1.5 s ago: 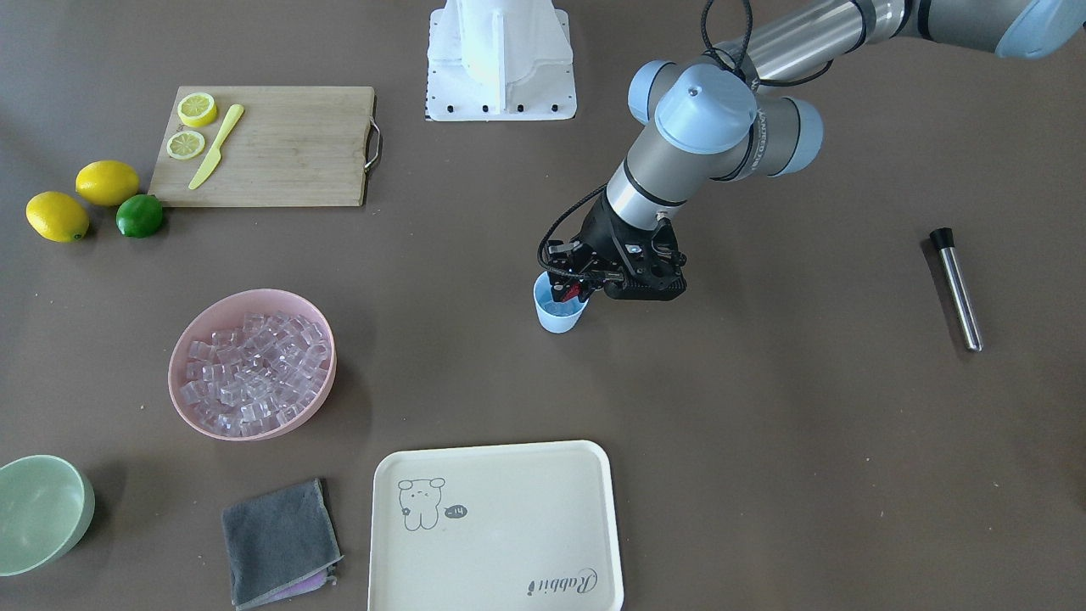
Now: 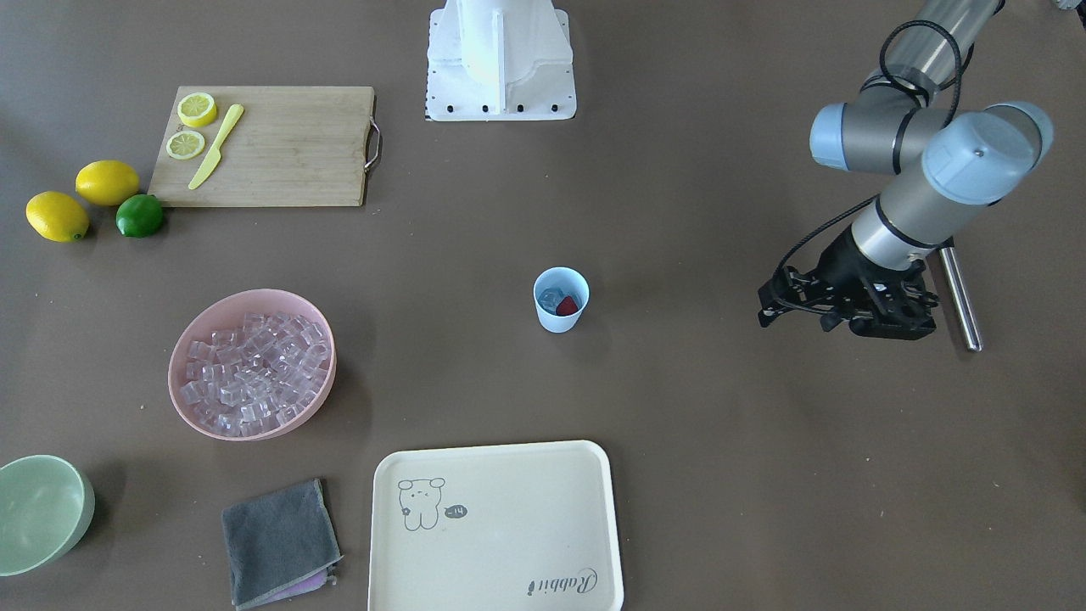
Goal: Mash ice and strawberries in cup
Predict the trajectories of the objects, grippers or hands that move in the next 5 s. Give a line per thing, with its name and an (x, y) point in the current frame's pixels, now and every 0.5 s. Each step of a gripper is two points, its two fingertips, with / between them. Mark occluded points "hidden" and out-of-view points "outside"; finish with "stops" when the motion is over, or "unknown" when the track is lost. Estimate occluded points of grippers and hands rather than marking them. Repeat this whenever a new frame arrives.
steel muddler with black tip: (957, 290) (957, 290) (957, 290) (957, 290) (957, 290) (957, 290) (949, 295) (933, 305) (862, 323) (756, 347) (659, 354)
robot's left gripper: (813, 326)/(755, 320) (939, 334)/(880, 332) (1017, 322)/(957, 323) (1019, 322)/(963, 325) (1012, 326)/(963, 329) (984, 324)/(945, 324) (964, 321)/(943, 321) (954, 325)/(938, 323) (891, 397)/(872, 392) (815, 446)/(792, 437) (667, 389)/(646, 373)

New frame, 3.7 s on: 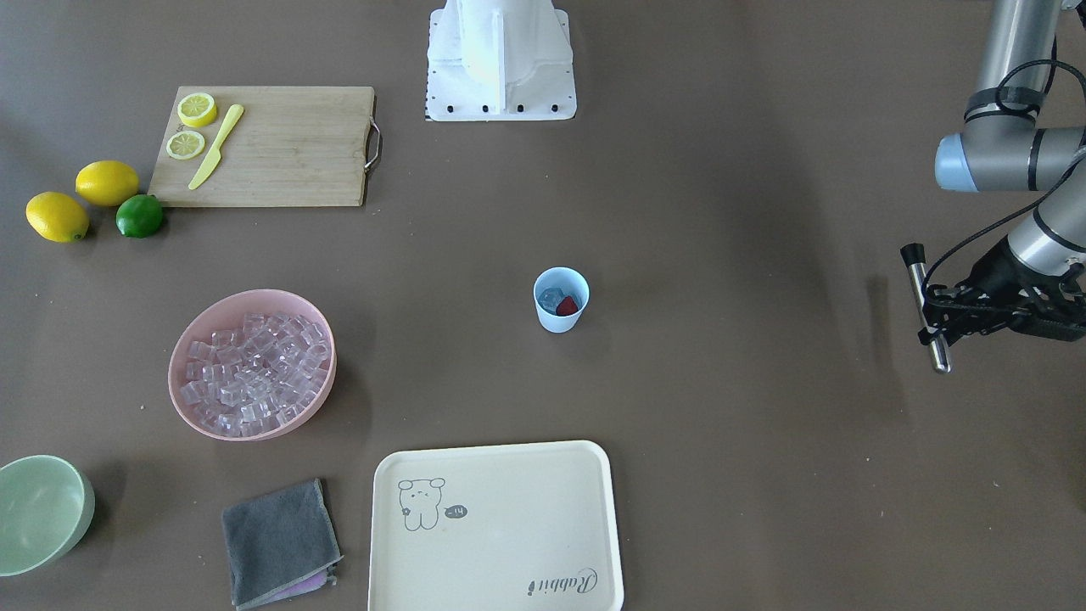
steel muddler with black tip: (926, 309) (820, 332) (714, 356) (643, 320) (610, 272) (589, 274) (573, 272) (572, 262) (571, 262) (568, 270) (574, 243)
robot's left gripper: (936, 346)/(919, 343) (861, 425)/(841, 419) (756, 436)/(734, 424) (648, 340)/(627, 321) (605, 272)/(588, 250) (585, 281)/(570, 261) (574, 277)/(560, 259) (572, 263)/(558, 244) (579, 269)/(565, 250) (571, 271)/(558, 253) (584, 251)/(571, 229)

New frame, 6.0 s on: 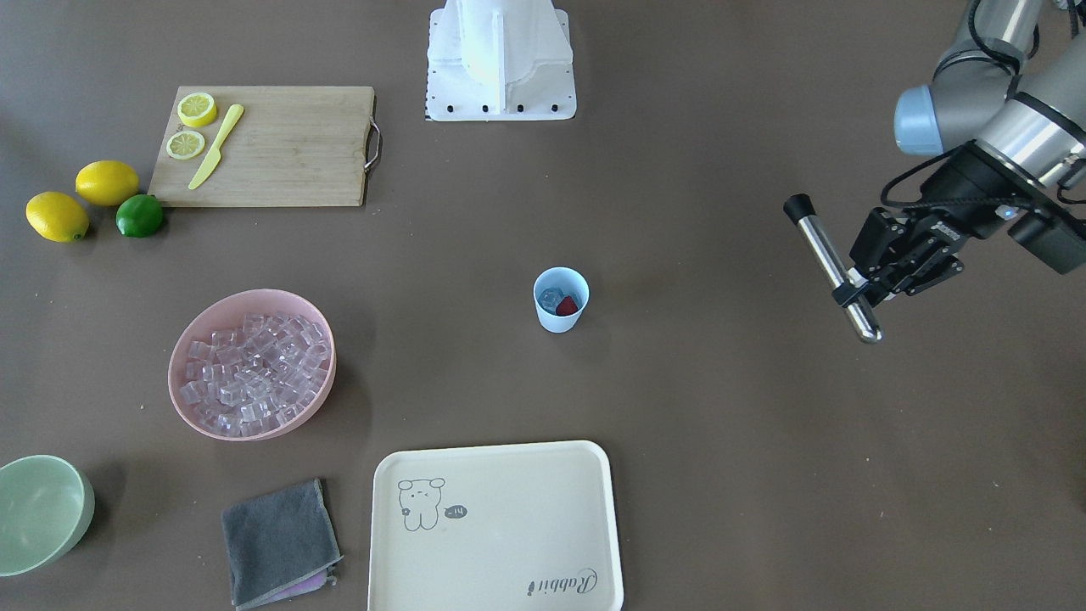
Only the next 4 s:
steel muddler with black tip: (833, 268) (894, 274) (956, 281) (979, 286) stops
robot's left gripper: (854, 311)/(840, 304) (953, 323)/(939, 320) (989, 317)/(973, 314) (999, 317)/(982, 316) (1024, 316)/(971, 308) outside/(1054, 323) outside outside outside

